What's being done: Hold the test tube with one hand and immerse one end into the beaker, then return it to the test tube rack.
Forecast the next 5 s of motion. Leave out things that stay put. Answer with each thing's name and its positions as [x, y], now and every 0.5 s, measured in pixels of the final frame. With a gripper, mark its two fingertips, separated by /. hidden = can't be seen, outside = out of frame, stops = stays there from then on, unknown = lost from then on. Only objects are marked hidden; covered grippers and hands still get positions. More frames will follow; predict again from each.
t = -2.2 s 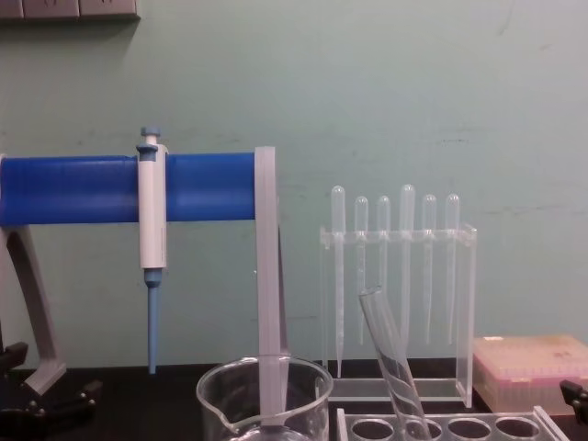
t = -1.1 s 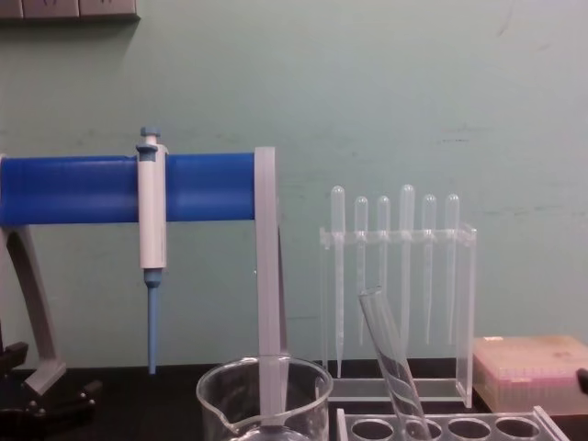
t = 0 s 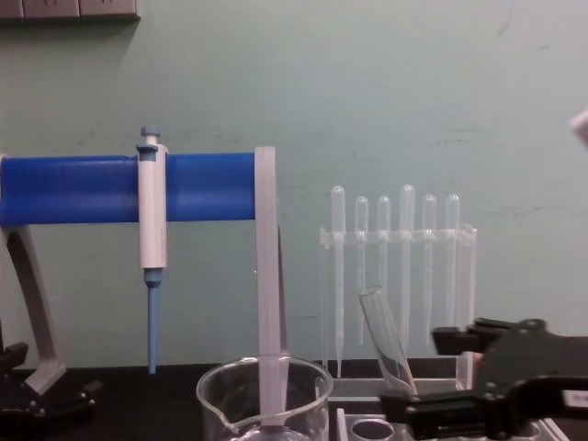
glass test tube: [407, 402] [407, 402] [407, 402] [420, 372] [435, 305] [438, 275] stops
robot's right gripper: [392, 407]/[440, 343] [355, 397]/[402, 341] [358, 379]/[383, 351] [379, 336]/[393, 324] [410, 232]/[425, 225] [408, 219]/[424, 213] stops

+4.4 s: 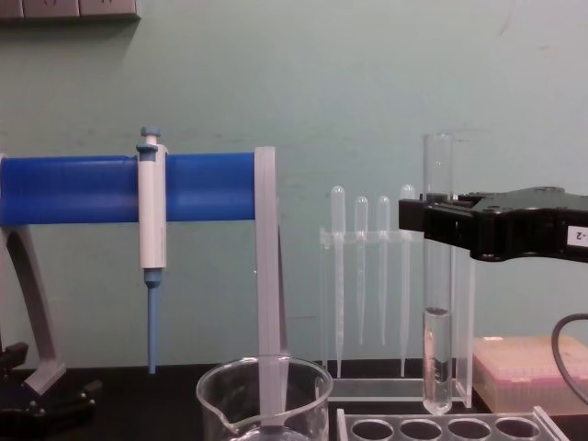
glass test tube: [438, 274] [438, 274] [438, 274] [438, 274] [438, 274] [438, 274] [397, 240] [311, 228] [273, 317] [274, 374] [273, 369]
robot's right gripper: [409, 216]/[424, 211] [409, 216]/[424, 211] [409, 216]/[424, 211] [409, 216]/[424, 211] [409, 216]/[424, 211] [409, 216]/[424, 211] [381, 178]/[397, 172] [264, 151]/[281, 148] [243, 276]/[260, 269] [246, 322]/[262, 313] [246, 315]/[262, 306]

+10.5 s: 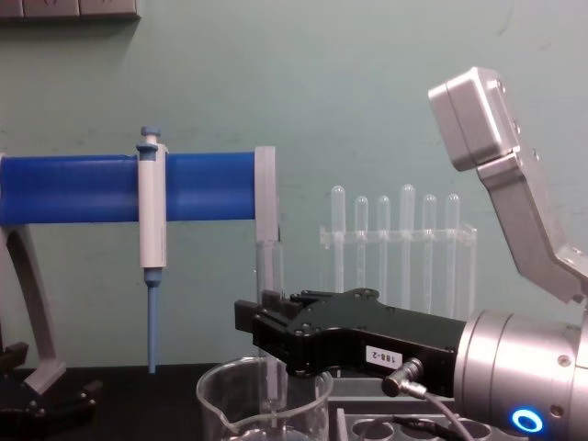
glass test tube: [272, 368] [272, 368] [272, 368] [272, 368] [272, 368] [272, 368] [272, 368] [272, 368] [272, 365] [273, 318] [307, 196]
robot's right gripper: [245, 314]/[262, 305] [245, 314]/[262, 305] [245, 314]/[262, 305] [245, 314]/[262, 305] [245, 314]/[262, 305] [245, 314]/[262, 305] [245, 314]/[262, 305] [245, 314]/[262, 305] [245, 314]/[262, 305] [246, 259]/[263, 252] [282, 101]/[300, 99]

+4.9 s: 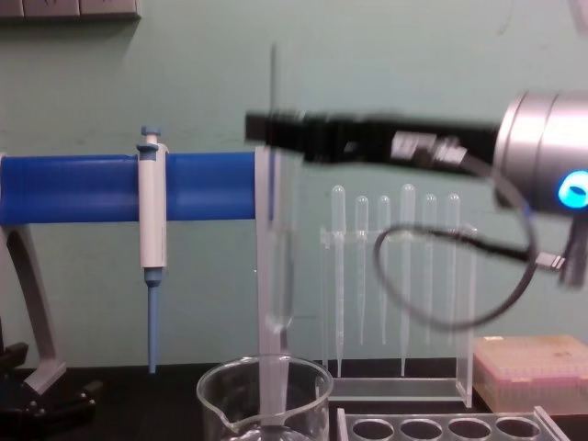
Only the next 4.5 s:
glass test tube: [283, 187] [402, 232] [443, 282] [434, 323] [428, 355] [415, 387] [410, 395] stops
robot's right gripper: [257, 128]/[275, 125] [406, 138]/[422, 134] [417, 233]/[433, 227] [399, 270]/[416, 263] [396, 304]/[412, 296] [382, 344]/[397, 333] [383, 384]/[422, 355] [484, 379]/[559, 332] outside outside

